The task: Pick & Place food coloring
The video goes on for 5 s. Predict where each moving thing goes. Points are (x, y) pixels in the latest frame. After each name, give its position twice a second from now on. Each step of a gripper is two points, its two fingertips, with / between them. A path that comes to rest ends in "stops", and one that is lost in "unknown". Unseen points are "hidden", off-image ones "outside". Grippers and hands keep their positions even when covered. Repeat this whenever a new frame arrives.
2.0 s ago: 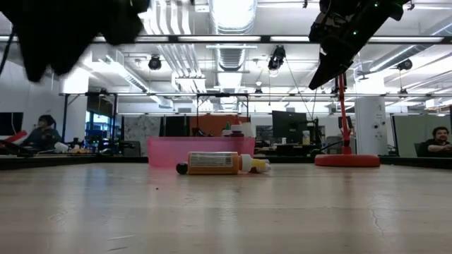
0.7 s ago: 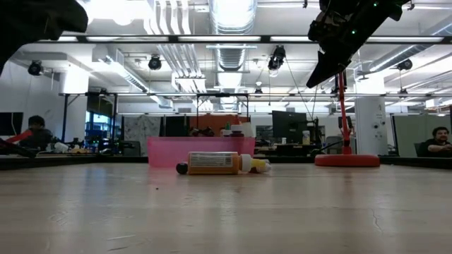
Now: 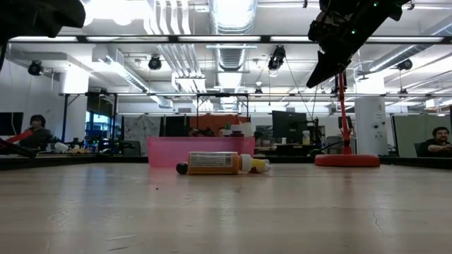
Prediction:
large orange food coloring bottle: hidden (47, 111) (142, 84) (167, 98) (169, 117) (172, 134) (173, 144) stops
robot's left gripper: outside outside/(2, 84) (151, 62)/(159, 60) (160, 83)/(166, 83) (167, 115)/(171, 116) (168, 133)/(173, 134) (168, 123)/(175, 125) (204, 97)/(206, 95) (192, 101)/(196, 98) (149, 116)/(150, 115) (122, 121)/(121, 120)
robot's right gripper: (307, 87)/(308, 88) (307, 87)/(308, 88) (320, 95)/(320, 96) (313, 91)/(314, 92) (309, 88)/(311, 88) (309, 88)/(311, 88) (309, 88)/(311, 88) (308, 88)/(309, 88) (306, 84)/(304, 85) (289, 112)/(283, 115) (278, 117)/(267, 118)

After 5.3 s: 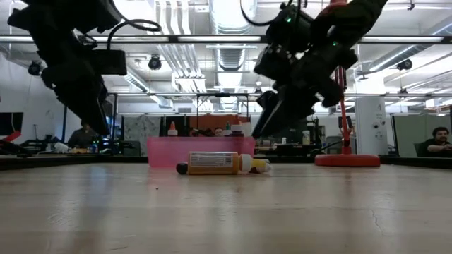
large yellow food coloring bottle: (224, 163) (224, 163) (224, 163) (223, 163) (229, 158) (277, 142) (367, 130) (451, 138) (428, 138) stops
robot's left gripper: (107, 133)/(105, 132) (101, 139)/(98, 139) (100, 138)/(97, 139) (101, 138)/(98, 139) (101, 138)/(99, 138) (103, 137)/(101, 138) (111, 132)/(109, 134) stops
robot's right gripper: (264, 135)/(256, 136) (242, 156)/(236, 156) (252, 165)/(245, 165) (250, 167)/(246, 166) (246, 164)/(244, 164) (299, 119)/(299, 123) (393, 91)/(398, 97) outside (421, 110)/(430, 115) (393, 110)/(398, 114) (411, 53)/(380, 70)

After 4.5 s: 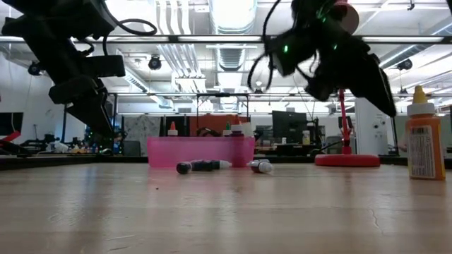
large yellow food coloring bottle: (424, 138) (424, 138) (424, 138) (424, 138) (424, 138) (424, 138) (416, 135) (358, 117) (282, 101) (264, 117) (246, 133)
robot's left gripper: (112, 133)/(111, 135) (113, 133)/(112, 135) (114, 132)/(113, 134) (115, 132)/(114, 134) (115, 132)/(114, 134) (115, 132)/(114, 134) (115, 132)/(114, 134) (115, 132)/(114, 134) (110, 134)/(111, 135) (96, 146)/(98, 147) (106, 141)/(110, 141)
robot's right gripper: (393, 110)/(398, 114) (411, 53)/(380, 70) outside/(419, 99) (439, 102)/(406, 110) (432, 105)/(403, 111) (437, 112)/(413, 116) (432, 110)/(415, 114) (347, 81)/(344, 82) (264, 67)/(267, 69) (216, 81)/(220, 83) (233, 117)/(237, 117)

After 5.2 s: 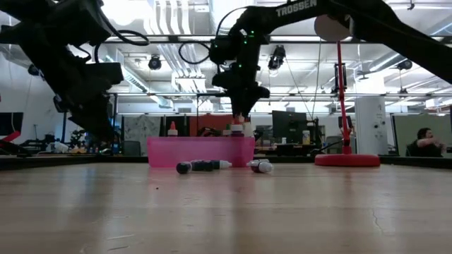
robot's left gripper: (109, 139)/(113, 139) (113, 135)/(118, 135) (113, 135)/(118, 135) (115, 137)/(123, 135) (118, 136)/(125, 134) (119, 136)/(126, 133) (119, 136)/(126, 133) (120, 135)/(127, 133) (127, 131)/(136, 128) (153, 124)/(154, 124) (165, 147)/(174, 140)
robot's right gripper: (237, 119)/(241, 119) (241, 127)/(247, 129) (234, 114)/(240, 116) (251, 88)/(256, 91) (265, 114)/(265, 115) (272, 159)/(268, 156) (261, 171)/(258, 170) (241, 120)/(241, 120) (204, 112)/(207, 114) (230, 94)/(231, 99) (275, 93)/(282, 98)

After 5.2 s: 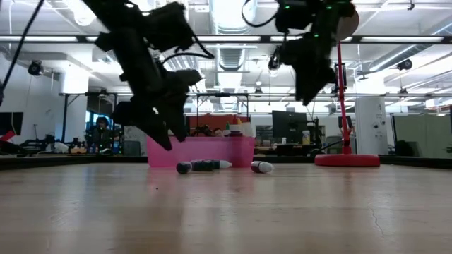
small black bottle: (184, 168) (183, 168) (181, 150) (196, 83) hidden hidden hidden hidden hidden hidden hidden
robot's left gripper: (171, 148)/(182, 142) (180, 174)/(196, 172) (183, 165)/(185, 165) (198, 78)/(201, 79) (200, 58)/(209, 58) (185, 112)/(197, 109) (183, 151)/(197, 146) (188, 168)/(202, 165) (186, 166)/(189, 165) (208, 79)/(216, 78) (211, 88)/(221, 87)
robot's right gripper: (296, 101)/(302, 105) (322, 109)/(325, 112) (316, 105)/(318, 108) (312, 105)/(316, 108) (311, 104)/(314, 108) (311, 123)/(314, 127) (313, 128)/(315, 131) stops

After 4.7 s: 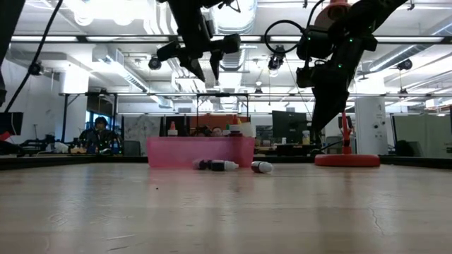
small dark green bottle: (201, 165) (201, 165) (201, 165) (201, 165) (199, 165) (192, 165) (195, 142) (208, 107) hidden hidden hidden
robot's left gripper: (204, 80)/(215, 78) (206, 111)/(214, 111) (187, 145)/(201, 141) (187, 154)/(201, 148) (194, 166)/(207, 160) (187, 171)/(196, 169) (189, 165)/(194, 164) (199, 109)/(206, 107) (216, 101)/(224, 100) (223, 130)/(227, 131) (218, 148)/(221, 150)

